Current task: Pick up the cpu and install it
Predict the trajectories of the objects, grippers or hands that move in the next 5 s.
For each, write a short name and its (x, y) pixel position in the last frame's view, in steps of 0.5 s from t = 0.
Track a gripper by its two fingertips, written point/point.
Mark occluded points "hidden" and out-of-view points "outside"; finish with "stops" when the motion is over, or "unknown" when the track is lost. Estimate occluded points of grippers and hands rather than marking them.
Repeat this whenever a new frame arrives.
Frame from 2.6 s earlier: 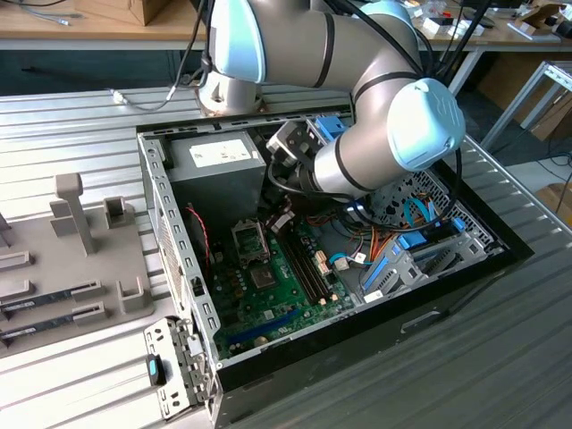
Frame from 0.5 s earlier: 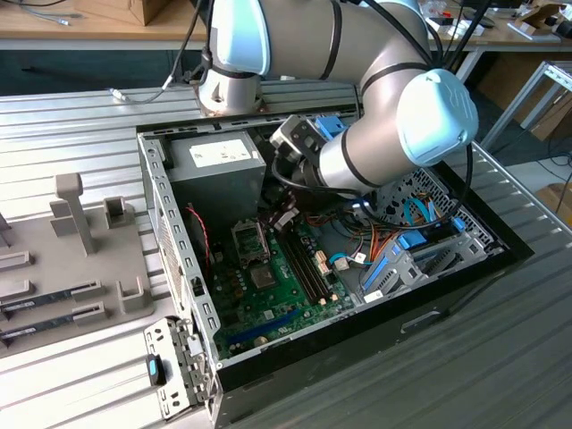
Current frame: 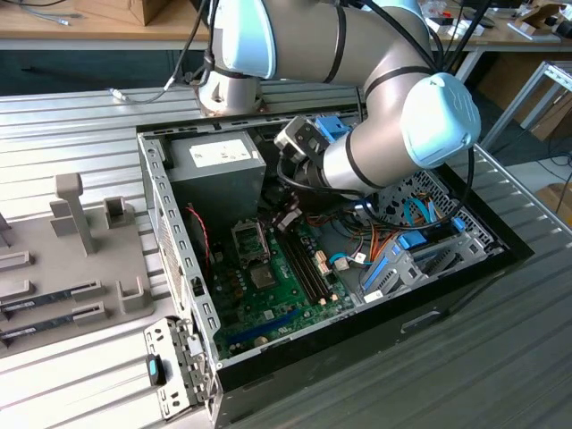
gripper: (270, 216)/(269, 216) (269, 218)/(269, 219) (267, 222)/(267, 222) (267, 223)/(267, 223) (262, 224)/(261, 224) (259, 223)/(259, 224) (260, 220)/(259, 221) stops

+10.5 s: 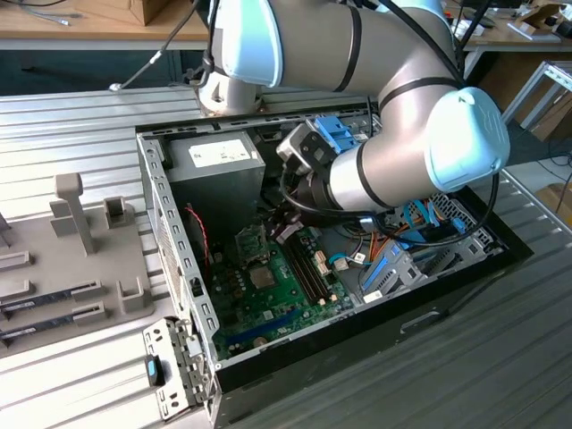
metal CPU socket retention bracket: (252, 245) (253, 246) (254, 250) (255, 257) (257, 264) (259, 272) stops
gripper: (267, 224)/(266, 225) (268, 228)/(268, 228) (270, 231)/(270, 231) (271, 232)/(271, 233) (273, 232)/(272, 232) (273, 230)/(273, 231) (273, 230)/(273, 231) (281, 230)/(281, 230) (279, 225)/(278, 226) (276, 221)/(276, 221) (280, 230)/(280, 230)

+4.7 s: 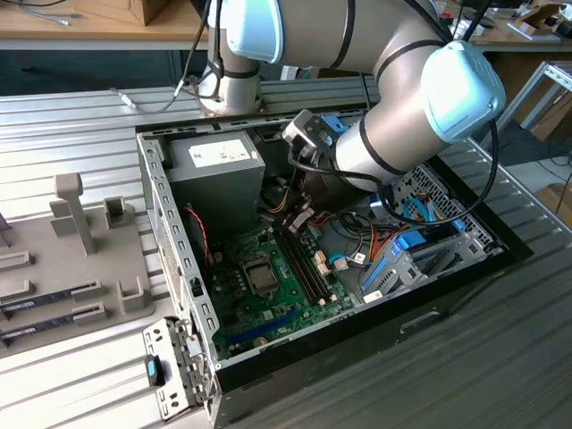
gripper: (278, 225)/(278, 225) (282, 234)/(282, 235) (286, 243)/(285, 244) (286, 244)/(286, 244) (300, 243)/(300, 243) (302, 242)/(302, 243) (302, 244)/(301, 244) (300, 243)/(300, 243) (296, 236)/(296, 236) (292, 229)/(292, 229) (288, 224)/(288, 225)

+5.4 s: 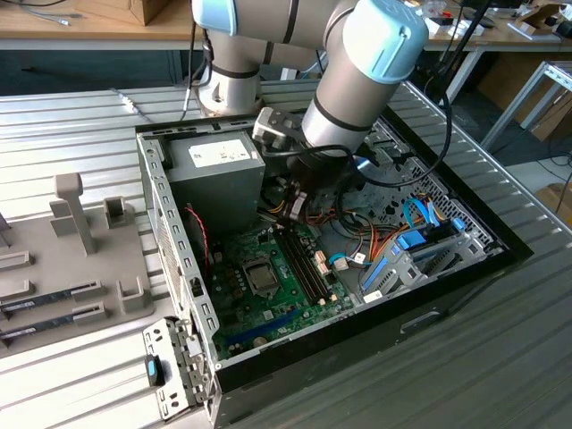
gripper: (283, 222)/(283, 222) (276, 222)/(276, 222) (271, 225)/(270, 226) (271, 229)/(271, 229) (272, 229)/(271, 229) (272, 228)/(272, 228) (273, 230)/(273, 231) (274, 233)/(274, 234) (276, 237)/(276, 238) (279, 244)/(278, 244) (279, 245)/(279, 245)

